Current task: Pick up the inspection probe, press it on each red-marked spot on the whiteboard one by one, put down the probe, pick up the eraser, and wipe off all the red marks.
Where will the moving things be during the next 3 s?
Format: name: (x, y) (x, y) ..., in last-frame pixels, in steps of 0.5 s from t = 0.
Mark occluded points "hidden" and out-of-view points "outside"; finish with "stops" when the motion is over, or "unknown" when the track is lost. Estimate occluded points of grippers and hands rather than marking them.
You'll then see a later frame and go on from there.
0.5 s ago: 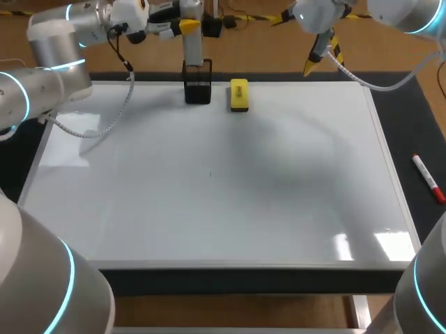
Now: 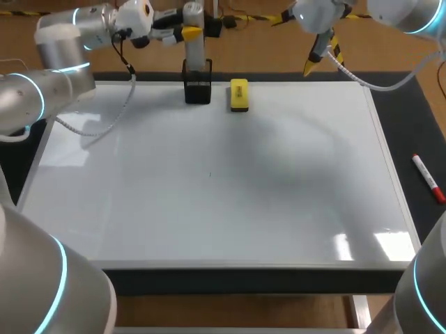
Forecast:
gray cylindrical inspection probe: (194, 38) (195, 45) (196, 53) (197, 60) (197, 64) stops
robot's left gripper: (198, 19) (199, 29) (201, 38) (200, 44) (200, 48) (200, 49) (190, 49)

